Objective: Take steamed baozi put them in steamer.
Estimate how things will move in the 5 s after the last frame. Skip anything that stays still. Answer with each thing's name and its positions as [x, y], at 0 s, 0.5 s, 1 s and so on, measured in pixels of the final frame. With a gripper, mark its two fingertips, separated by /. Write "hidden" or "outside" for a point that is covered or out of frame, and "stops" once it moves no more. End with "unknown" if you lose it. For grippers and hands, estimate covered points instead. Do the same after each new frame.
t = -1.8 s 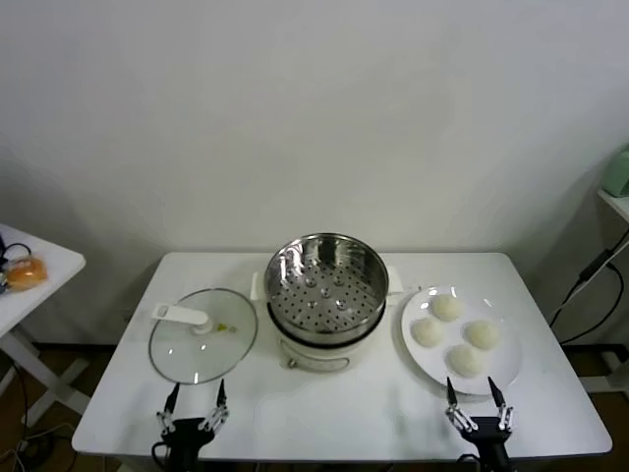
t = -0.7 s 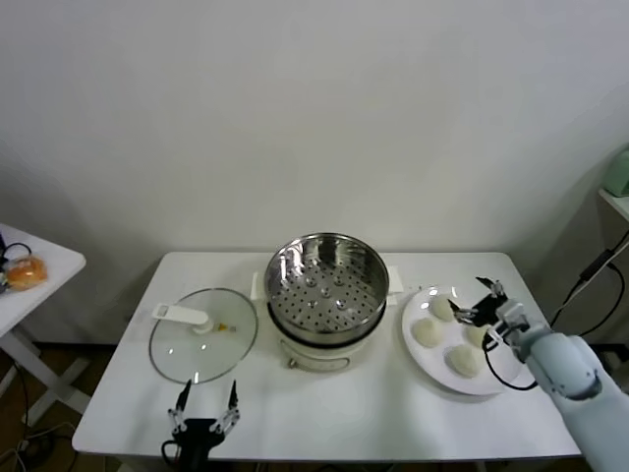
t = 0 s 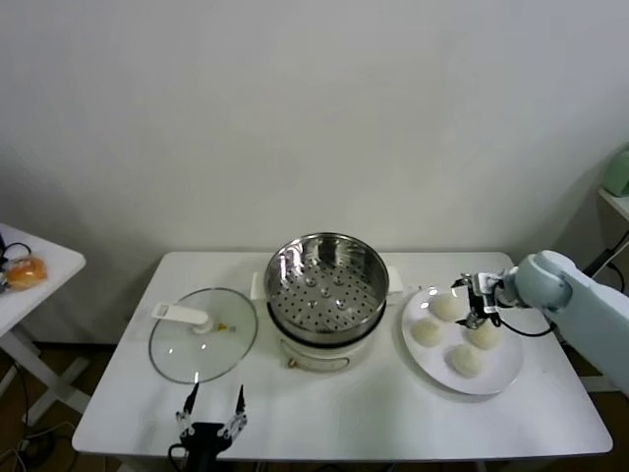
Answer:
white baozi: [446, 307] [446, 307] [446, 307] [445, 306] [444, 304] [431, 278] [389, 250] [357, 247] [341, 255] [325, 263] [325, 263]
robot's right gripper: [454, 291]/[458, 325] [453, 292]/[461, 323] [446, 292]/[455, 322] [443, 293]/[452, 322] [442, 295]/[450, 319] [425, 262]/[438, 286] [371, 235]/[394, 255] [324, 245]/[350, 257] [316, 259]/[342, 267] [309, 257]/[339, 268] [314, 245]/[346, 260]

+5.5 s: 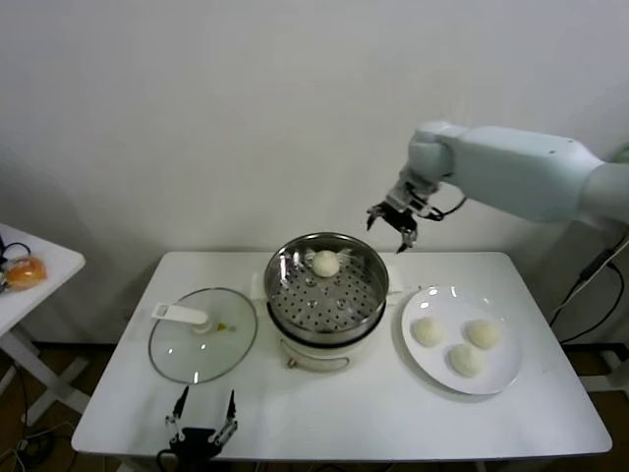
white baozi: [428, 331] [428, 331] [428, 331] [428, 331] [427, 331] [429, 327] [420, 284] [393, 242] [337, 236] [319, 258] [302, 279]
robot's right gripper: [379, 235]/[405, 262] [431, 275]/[446, 309] [432, 305]/[443, 339] [425, 314]/[433, 346] [424, 316]/[431, 348] [426, 315]/[432, 342] [426, 276]/[436, 304] [387, 222]/[396, 253] [322, 224]/[331, 255] [297, 250]/[305, 279] [289, 274]/[299, 302]

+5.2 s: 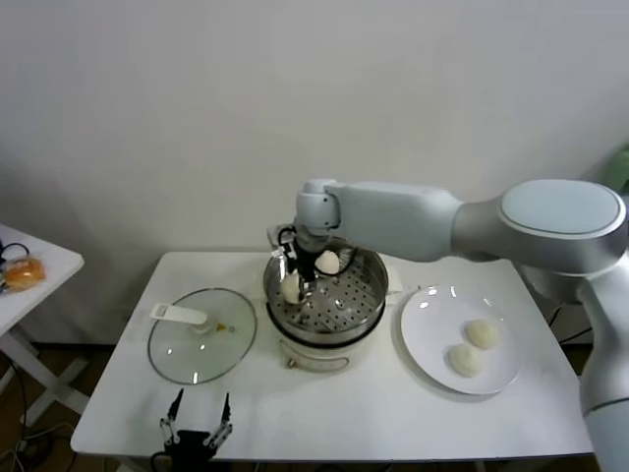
white baozi: [466, 360] [466, 360] [466, 360] [466, 360] [466, 360] [466, 360] [466, 360] [466, 359] [466, 354] [461, 325] [413, 263]
robot's right gripper: [290, 276]/[300, 304] [292, 274]/[303, 306] [325, 255]/[338, 287] [410, 263]/[427, 297] [462, 310]/[481, 346] [470, 335]/[486, 371] [460, 340]/[474, 376] [459, 343]/[472, 378] [459, 345]/[470, 374] [453, 315]/[468, 342] [402, 254]/[424, 280]

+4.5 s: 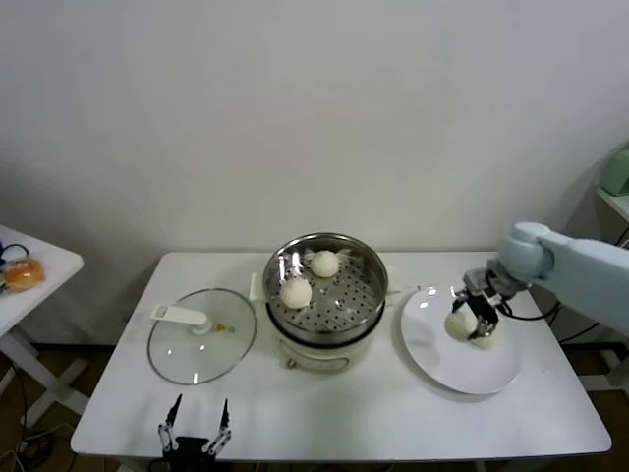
white baozi: [461, 325] [413, 263] [355, 266] [336, 292] [330, 311] [328, 316] stops
robot's right gripper: [453, 315]/[468, 342] [402, 254]/[424, 280] [340, 261]/[370, 280] [320, 290]/[352, 300] [315, 313]/[346, 319] [306, 311]/[345, 320] [354, 281]/[391, 298] [435, 285]/[463, 316] [471, 309]/[492, 343] [480, 317]/[497, 350] [481, 320]/[496, 352]

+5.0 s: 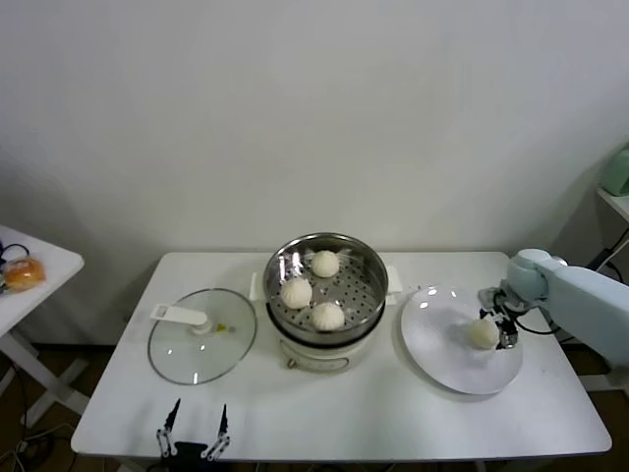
white baozi: [485, 333] [481, 330] [455, 297] [430, 270] [404, 275] [378, 280] [357, 285] stops
robot's right gripper: [481, 320]/[496, 352] [478, 318]/[490, 346] [465, 297]/[477, 326] [428, 252]/[439, 282] [377, 233]/[387, 263] [358, 256]/[367, 285] [357, 273]/[366, 301] [354, 268]/[363, 300] [360, 244]/[367, 278] [360, 205]/[350, 239] [399, 199]/[374, 227]

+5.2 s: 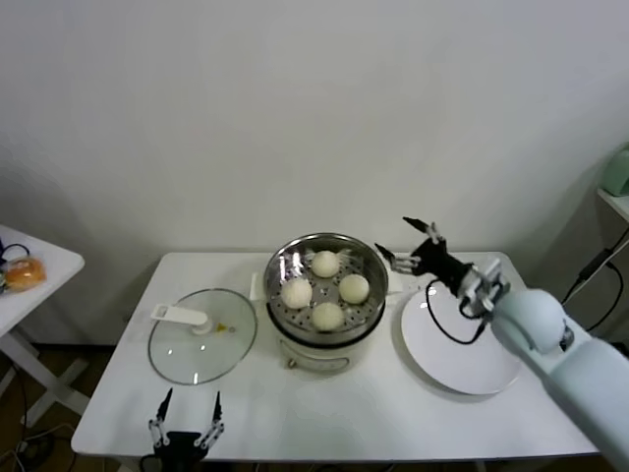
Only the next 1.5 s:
robot's right gripper: [405, 213]/[377, 239] [432, 283]/[397, 300] [458, 353]/[420, 361] [466, 382]/[427, 386]

